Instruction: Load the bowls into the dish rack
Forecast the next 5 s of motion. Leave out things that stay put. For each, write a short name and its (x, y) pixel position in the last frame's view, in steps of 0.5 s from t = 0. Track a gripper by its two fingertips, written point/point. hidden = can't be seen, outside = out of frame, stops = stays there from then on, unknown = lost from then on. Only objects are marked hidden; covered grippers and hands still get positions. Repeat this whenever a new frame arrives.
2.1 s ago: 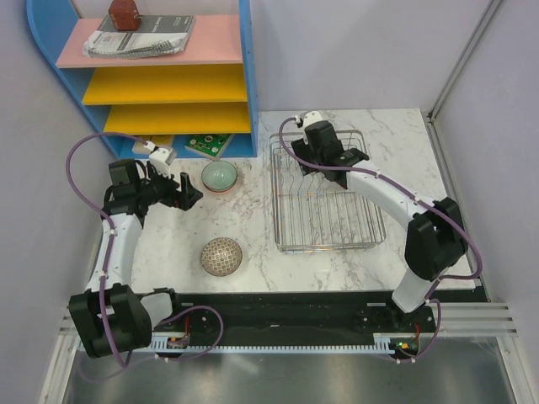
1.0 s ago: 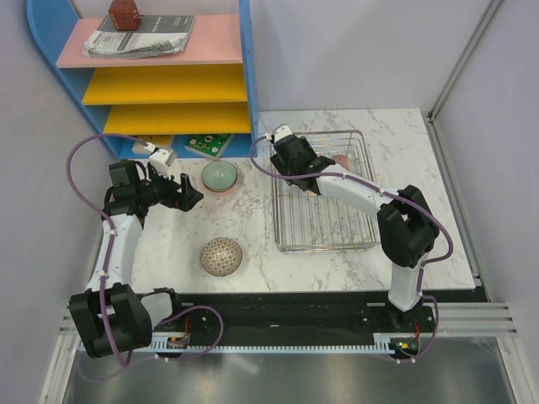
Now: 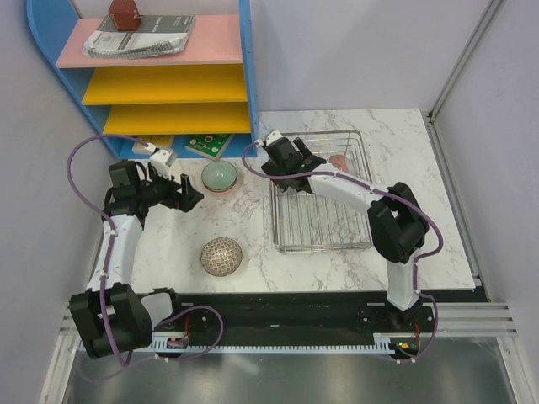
brown lattice-patterned bowl: (221, 257) (221, 257) (221, 257) (221, 257) (218, 257) (222, 236) (246, 200) (257, 178) (270, 191) (275, 194) (275, 193)
robot's left gripper: (181, 186)/(202, 195) (185, 194)/(204, 208) (194, 209)/(209, 226) (207, 228)/(219, 246) (214, 246)/(216, 250) (218, 237)/(218, 237) (248, 185)/(248, 185) (256, 164)/(256, 164) (275, 178)/(275, 178) stops
robot's right gripper: (287, 179)/(308, 162) (286, 168)/(308, 151) (291, 158)/(315, 141) (294, 148)/(320, 131) (299, 144)/(326, 127) (303, 144)/(331, 129) (288, 166)/(307, 158) (280, 187)/(291, 185) (277, 183)/(286, 181) (279, 189)/(287, 188) (281, 191)/(287, 189)

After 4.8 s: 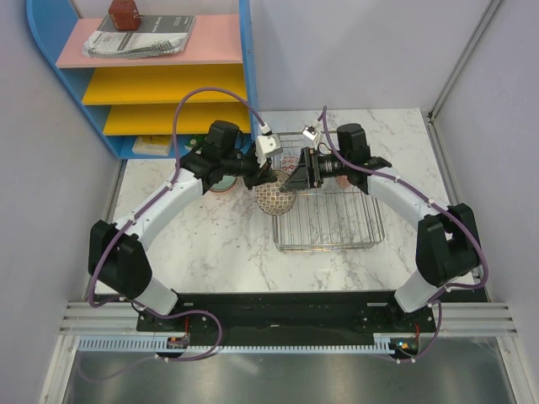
brown lattice-patterned bowl: (275, 193) (275, 192) (275, 192) (275, 192) (276, 194) (281, 195) (292, 192) (313, 190) (339, 193) (351, 199) (349, 202)
robot's left gripper: (277, 178)/(277, 178) (277, 178)/(277, 178) (277, 177)/(277, 177) (276, 172)/(279, 180) (275, 164)/(282, 186) (260, 154)/(272, 177) (224, 144)/(239, 165) (203, 162)/(222, 179) (189, 167)/(211, 182) (186, 170)/(208, 184) (185, 171)/(207, 185)
robot's right gripper: (280, 190)/(286, 188) (280, 194)/(285, 192) (280, 195)/(285, 194) (280, 193)/(284, 193) (280, 193)/(285, 192) (283, 196)/(290, 195) (290, 191)/(301, 187) (309, 192)/(325, 181) (333, 203)/(350, 189) (342, 207)/(359, 190) (344, 209)/(358, 191)

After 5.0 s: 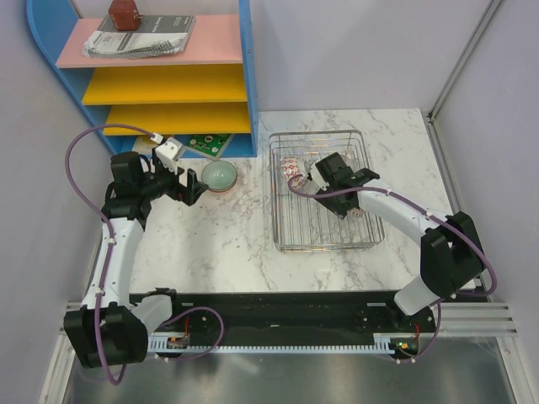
robot's right gripper: (344, 209)/(358, 191) (343, 208)/(355, 189) (344, 209)/(354, 189) (342, 221)/(353, 196) (343, 223)/(353, 197) (338, 224)/(349, 198) (338, 218)/(349, 192) (336, 219)/(346, 193) (333, 224)/(343, 198) (339, 215)/(349, 189) (341, 209)/(353, 185)

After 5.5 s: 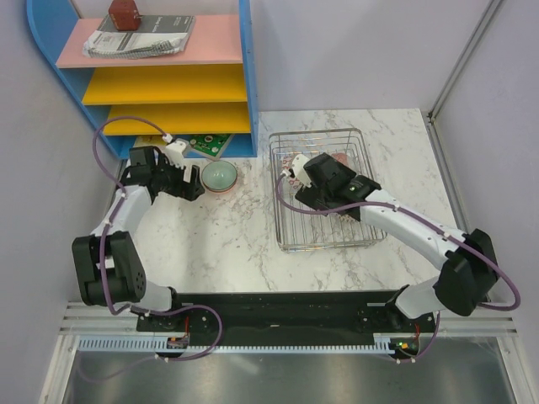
robot's left gripper: (182, 181)/(204, 190) (192, 168)/(213, 177) (205, 173)/(213, 177) (211, 172)/(211, 172) (209, 182)/(209, 182) (212, 177)/(212, 177) (216, 175)/(216, 175) (218, 171)/(218, 171) (216, 169)/(216, 169) (214, 170)/(214, 170) (210, 166)/(210, 167)
robot's right gripper: (324, 199)/(340, 174) (316, 202)/(333, 176) (315, 203)/(332, 178) (315, 204)/(332, 179) (315, 206)/(331, 181) (315, 207)/(332, 181) (315, 208)/(331, 183) stops

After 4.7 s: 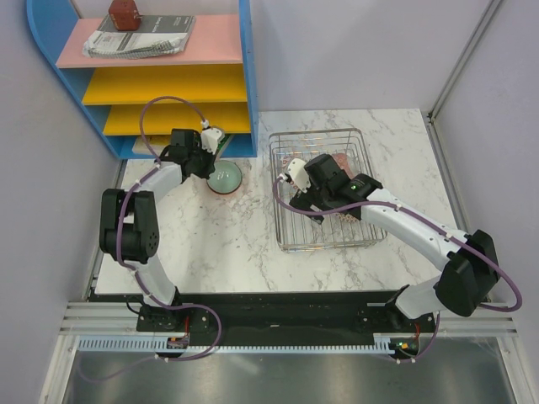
pale green bowl: (224, 177) (223, 175) (223, 179) (233, 189) (256, 207) (269, 208) (268, 207) (270, 207) (273, 209) stops
robot's left gripper: (213, 169)/(213, 169) (210, 166)/(210, 166) (212, 173)/(212, 173) (221, 172)/(221, 172) (256, 191)/(256, 191) (266, 189)/(266, 189) (267, 188)/(267, 188) (269, 187)/(269, 187) (274, 191)/(274, 191) stops
robot's right gripper: (313, 211)/(329, 185) (313, 211)/(329, 186) (311, 213)/(327, 188) (295, 200)/(312, 176) (278, 193)/(287, 181) (281, 208)/(285, 202) (282, 212)/(283, 207) (281, 213)/(282, 210) (281, 210)/(280, 206) (282, 211)/(281, 208) (284, 213)/(282, 210)

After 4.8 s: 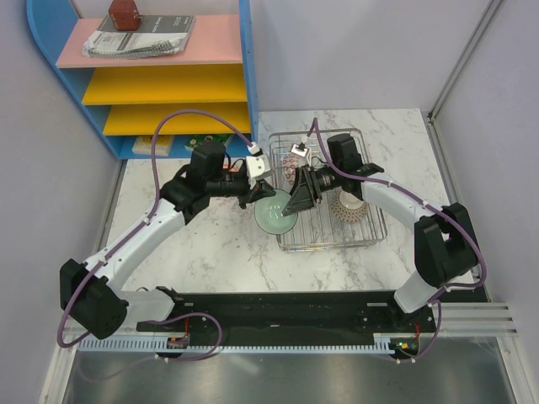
pale green bowl: (276, 211) (275, 210) (275, 208) (277, 210) (278, 213) (277, 211) (277, 210) (275, 210) (276, 208) (276, 205) (283, 198)
robot's left gripper: (276, 192)/(276, 192) (275, 191)/(275, 191) (274, 189)/(274, 189) (278, 192)/(278, 192) (279, 194)/(279, 194) (276, 191)/(276, 191) (276, 191)/(276, 191) (275, 190)/(275, 190) (276, 190)/(276, 190) (275, 179)/(280, 197) (258, 163)/(270, 190)
robot's right gripper: (284, 213)/(281, 210) (283, 211)/(283, 208) (282, 207)/(282, 206) (282, 203)/(281, 202) (282, 203)/(280, 201) (283, 209)/(283, 208) (284, 209)/(283, 208) (286, 211)/(284, 210) (286, 211)/(284, 209) (285, 207)/(285, 205) (287, 205)/(290, 203)

